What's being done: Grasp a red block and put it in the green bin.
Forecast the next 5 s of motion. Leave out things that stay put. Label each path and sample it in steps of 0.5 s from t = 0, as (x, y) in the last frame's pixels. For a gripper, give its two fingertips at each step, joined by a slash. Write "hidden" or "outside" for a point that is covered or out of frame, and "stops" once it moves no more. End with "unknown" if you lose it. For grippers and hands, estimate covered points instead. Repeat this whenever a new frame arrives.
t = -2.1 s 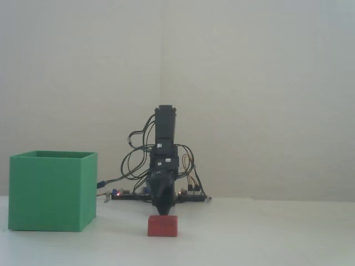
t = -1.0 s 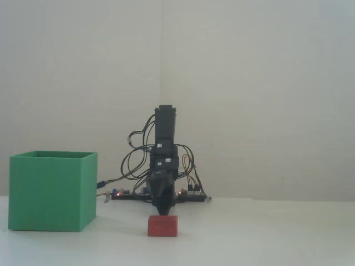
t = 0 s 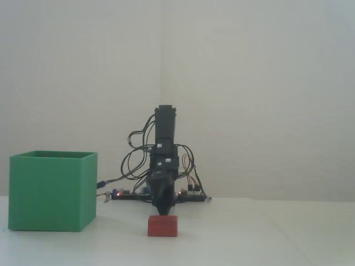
black robot gripper: (157, 197)/(164, 214) (166, 181)/(166, 195) (170, 169)/(166, 179) (156, 173)/(156, 179) (145, 178)/(147, 180) (141, 186)/(144, 188) (137, 195)/(142, 195) (149, 203)/(154, 203) (157, 212)/(160, 210) (167, 222)/(168, 221) (174, 233)/(175, 233)

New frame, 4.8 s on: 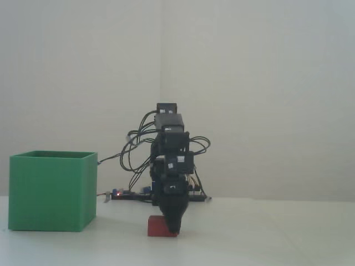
red block: (163, 226) (163, 226) (163, 226) (162, 226) (112, 146) (65, 128) (42, 134) (36, 132) hidden hidden hidden
black robot gripper: (174, 231)/(176, 232) (174, 237)/(173, 234) (170, 235)/(169, 233) (165, 236)/(164, 233) (110, 145)/(118, 156) (58, 124)/(73, 139) (33, 132)/(49, 146) (28, 130)/(43, 144) (37, 120)/(50, 136) (54, 103)/(64, 123) (72, 86)/(79, 109)

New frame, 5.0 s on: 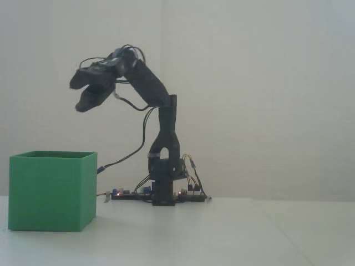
black robot gripper: (72, 86)/(79, 109) (133, 79)/(137, 105) (144, 131)/(151, 151) (150, 191)/(155, 204) (152, 200)/(157, 215) (155, 199)/(159, 216) (159, 198)/(162, 216) (163, 198)/(165, 216) stops

